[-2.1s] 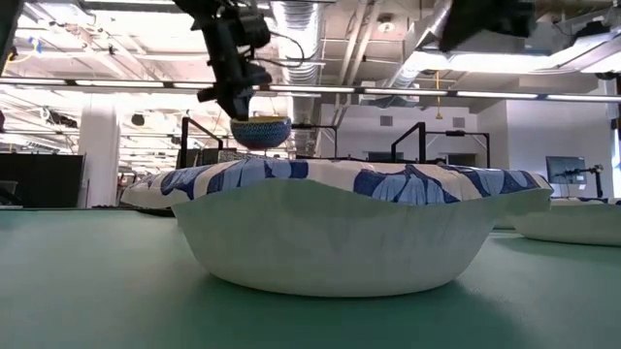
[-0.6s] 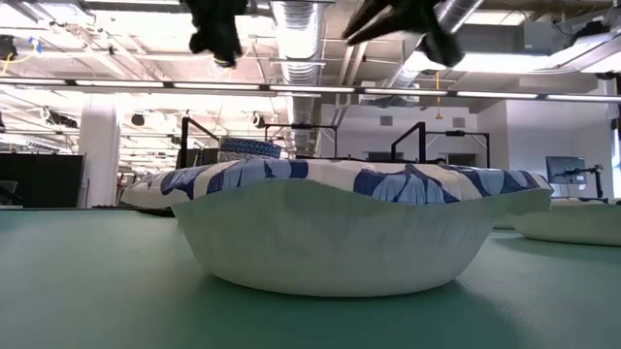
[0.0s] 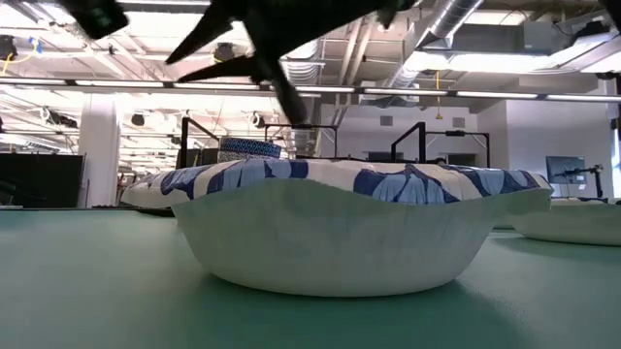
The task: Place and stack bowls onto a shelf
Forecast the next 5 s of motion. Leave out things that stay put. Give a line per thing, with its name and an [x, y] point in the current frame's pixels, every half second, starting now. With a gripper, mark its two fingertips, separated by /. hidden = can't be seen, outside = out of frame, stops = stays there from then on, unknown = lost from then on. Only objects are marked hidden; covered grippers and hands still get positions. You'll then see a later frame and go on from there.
red patterned ceramic bowl: hidden hidden hidden hidden hidden hidden hidden hidden [262, 119] [252, 139] [248, 141]
robot's left gripper: [87, 7]/outside outside outside outside outside outside [141, 89]/[140, 89] [241, 83]/[241, 83] [246, 114]/[246, 114] [240, 140]/[240, 140] [231, 142]/[233, 141]
robot's right gripper: [168, 61]/[178, 79] [163, 72]/[181, 94] [183, 56]/[204, 79] [182, 56]/[203, 80] [206, 39]/[225, 61] [327, 22]/[342, 36] [375, 53]/[388, 62] [392, 53]/[399, 59] [425, 77]/[432, 81] [449, 69]/[460, 75] [450, 71]/[461, 76]

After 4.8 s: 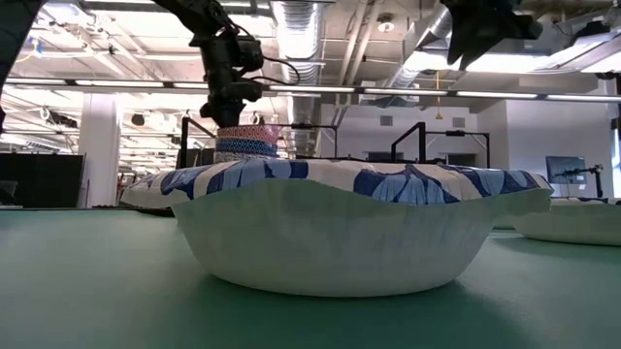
blue-rimmed white paper bowl: [490, 212] [490, 212] [490, 212] [490, 212] [490, 212] [490, 212] [487, 212] [483, 211] [477, 210] [471, 208] [471, 208]
robot's left gripper: [233, 142]/[234, 141] [234, 129]/[238, 127] [276, 80]/[280, 73] [316, 48]/[317, 39] [311, 59]/[314, 51] [316, 59]/[321, 51] [319, 58]/[325, 49] [320, 70]/[325, 61] [325, 82]/[331, 74] stops
robot's right gripper: [450, 66]/[460, 72] [453, 75]/[465, 79] [479, 74]/[491, 78] [491, 99]/[506, 99] [495, 143]/[511, 142] [530, 213]/[559, 213] [517, 215]/[545, 217] [510, 214]/[535, 217] [517, 222]/[538, 224] [511, 216]/[522, 218] [503, 208]/[518, 211]

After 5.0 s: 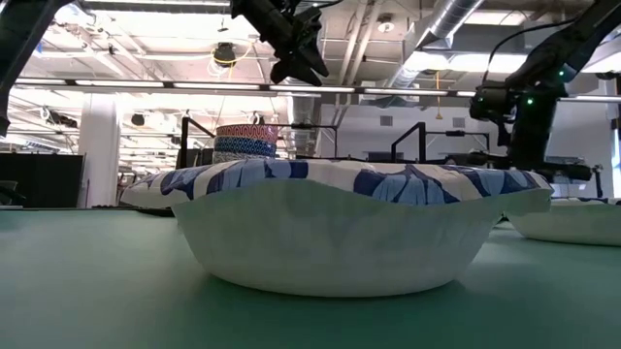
blue-rimmed white paper bowl: [471, 208] [471, 208] hidden [436, 155] [443, 125] [429, 76] [406, 56] [389, 56] [366, 79] [345, 130] [338, 164]
robot's left gripper: [321, 84]/[327, 76] [318, 87]/[324, 78] [313, 91]/[320, 83] [311, 86]/[317, 79] [334, 60]/[340, 52] [350, 39]/[355, 31] [360, 20]/[365, 12] [348, 40]/[353, 36] [345, 26]/[348, 23] [316, 23]/[318, 20] [304, 40]/[306, 38]
robot's right gripper: [503, 208]/[518, 211] [506, 214]/[522, 220] [508, 212]/[509, 213] [482, 172]/[483, 173] [477, 111]/[478, 111] [468, 65]/[468, 66] [437, 54]/[438, 55] [421, 45]/[422, 45] [401, 76]/[402, 76] [378, 118]/[378, 119] [364, 152]/[364, 152]

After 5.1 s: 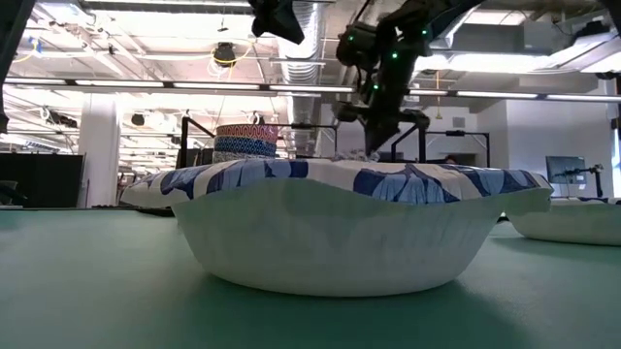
robot's left gripper: [302, 43]/[304, 40] [301, 43]/[303, 41] [300, 44]/[302, 41] [287, 22]/[289, 18] [321, 11]/[322, 4] outside outside [317, 22]/[325, 11] [282, 7]/outside [260, 16]/[263, 1] [252, 33]/[256, 19]
robot's right gripper: [366, 156]/[367, 156] [370, 159]/[376, 160] [368, 152]/[384, 153] [397, 83]/[411, 88] [456, 49]/[467, 56] [527, 78]/[533, 89] [563, 120]/[574, 132] [596, 126]/[611, 140] [619, 150]/outside outside [595, 183]/[617, 192]

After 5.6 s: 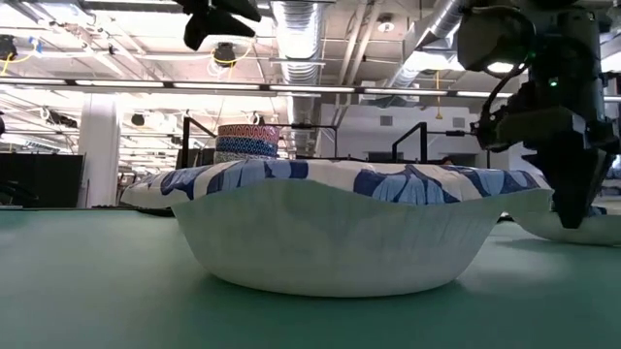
blue-rimmed white paper bowl: [572, 219] [501, 154] [430, 89] [378, 58] [356, 90] [342, 155] [343, 165] [344, 165] [348, 163] [348, 163] hidden
robot's left gripper: [256, 33]/[261, 21] [301, 20]/[304, 3] outside [300, 4]/outside [278, 32]/[286, 24] [261, 55]/[269, 48] [256, 61]/[264, 55] [260, 89]/[268, 83] [299, 103]/[305, 99] [323, 140]/[329, 139] [325, 160]/[330, 160]
robot's right gripper: [566, 232]/[568, 232] [465, 100]/[466, 101] [416, 10]/[416, 11] [363, 12]/[363, 13] [342, 86]/[343, 86] [340, 148]/[341, 149] [346, 139]/[353, 138] [357, 160]/[359, 160] [363, 114]/[371, 117] [402, 62]/[417, 69] [412, 37]/[427, 47]

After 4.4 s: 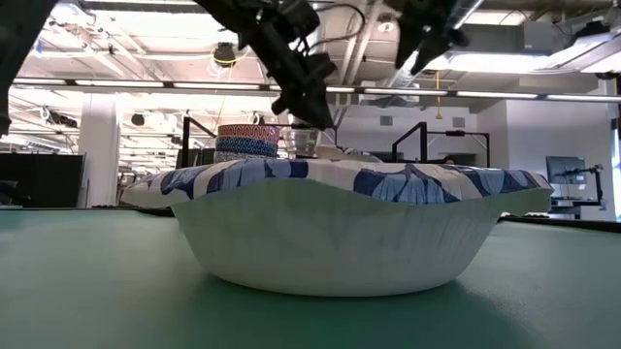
blue-rimmed white paper bowl: hidden hidden hidden hidden hidden hidden hidden hidden [499, 143] [421, 99] [372, 77]
robot's left gripper: [326, 128]/[331, 126] [324, 162]/[328, 161] [321, 130]/[325, 129] [311, 106]/[316, 104] [304, 76]/[308, 72] [295, 49]/[298, 44] [291, 52]/[293, 46] [291, 46]/[295, 39] [309, 32]/[316, 18] [345, 43]/[354, 27] [345, 73]/[356, 61]
robot's right gripper: [393, 70]/[408, 77] [412, 39]/[427, 48] [411, 30]/[426, 41] [420, 31]/[435, 42] [486, 90]/[502, 104] outside outside outside [522, 154]/[522, 154] [442, 102]/[442, 102] [399, 80]/[400, 80]

